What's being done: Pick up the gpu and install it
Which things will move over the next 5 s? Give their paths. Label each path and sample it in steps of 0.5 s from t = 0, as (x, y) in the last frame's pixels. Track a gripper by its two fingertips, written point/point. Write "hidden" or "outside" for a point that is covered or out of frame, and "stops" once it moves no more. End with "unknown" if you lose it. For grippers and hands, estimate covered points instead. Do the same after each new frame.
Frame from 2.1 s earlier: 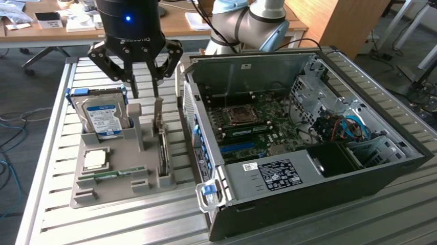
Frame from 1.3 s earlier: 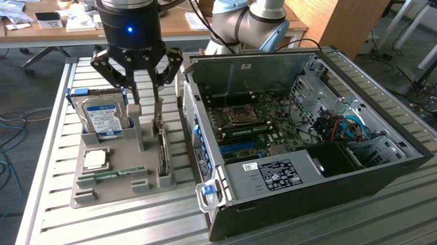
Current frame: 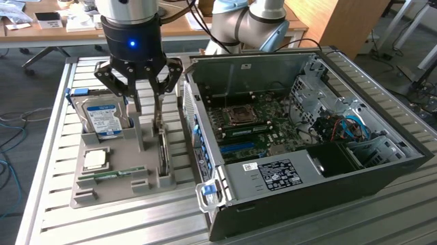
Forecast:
gripper: (157, 108)/(140, 110) (157, 109)/(140, 110) (157, 109)/(140, 110) (157, 109)/(140, 110) (158, 110)/(141, 111) (158, 112)/(141, 114) (158, 115)/(142, 116) (159, 117)/(142, 118) stops

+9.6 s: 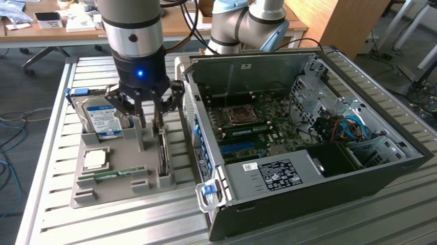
gripper: (161, 124)/(145, 126) (162, 125)/(146, 127) (162, 127)/(146, 129) (163, 128)/(147, 130) (166, 129)/(150, 131) (166, 131)/(151, 133) (166, 134)/(151, 135) (167, 135)/(151, 137) (168, 135)/(152, 137) (169, 137)/(154, 138) (169, 139)/(154, 140)

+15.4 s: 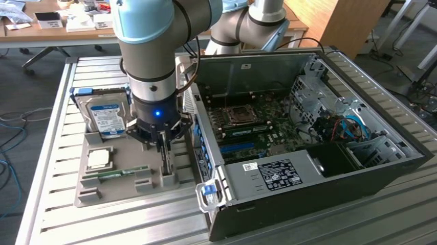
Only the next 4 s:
graphics card: (165, 148) (164, 148) (162, 148) (162, 148) (162, 148) (162, 147) (161, 145) (161, 142) (160, 138)
gripper: (168, 149)/(160, 150) (167, 149)/(160, 150) (165, 149)/(157, 151) (165, 149)/(157, 151) (165, 149)/(157, 151) (165, 148)/(157, 149) (165, 146)/(157, 147) (164, 143)/(156, 144) (164, 140)/(156, 141)

